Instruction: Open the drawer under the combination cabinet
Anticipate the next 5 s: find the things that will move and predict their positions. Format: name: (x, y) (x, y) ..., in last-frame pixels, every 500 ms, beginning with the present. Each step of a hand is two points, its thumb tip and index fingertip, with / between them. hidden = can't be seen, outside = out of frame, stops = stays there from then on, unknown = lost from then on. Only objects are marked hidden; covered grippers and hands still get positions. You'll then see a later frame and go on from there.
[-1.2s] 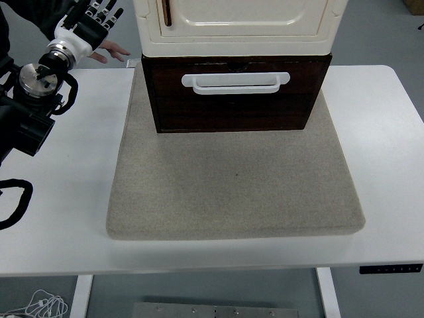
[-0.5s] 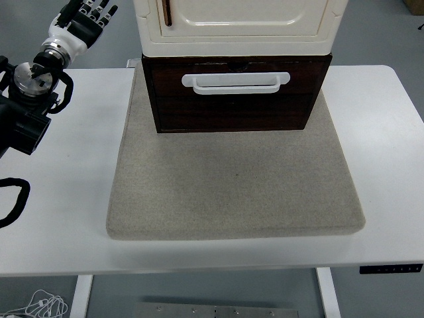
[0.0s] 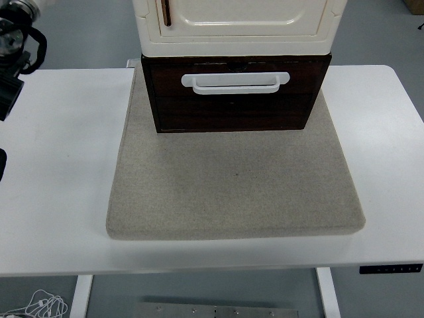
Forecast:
black and white robot hand: outside outside outside outside (279, 73)/(306, 32) (245, 116)/(268, 62) (238, 118)/(256, 69) (238, 123)/(255, 75) (237, 127)/(255, 81) (234, 132)/(256, 88) (234, 138)/(259, 96)

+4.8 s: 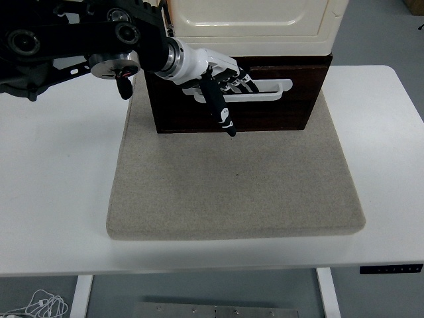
dark wooden drawer with white handle: (238, 83) (238, 87) (239, 90) (239, 94) (239, 97) stops
black and white robot hand: (233, 135)/(258, 93) (234, 141)/(262, 99) (237, 146)/(268, 105) (235, 153)/(271, 113) (230, 158)/(271, 119) (234, 156)/(278, 118) (244, 146)/(291, 107) outside outside outside (56, 0)/(70, 0)

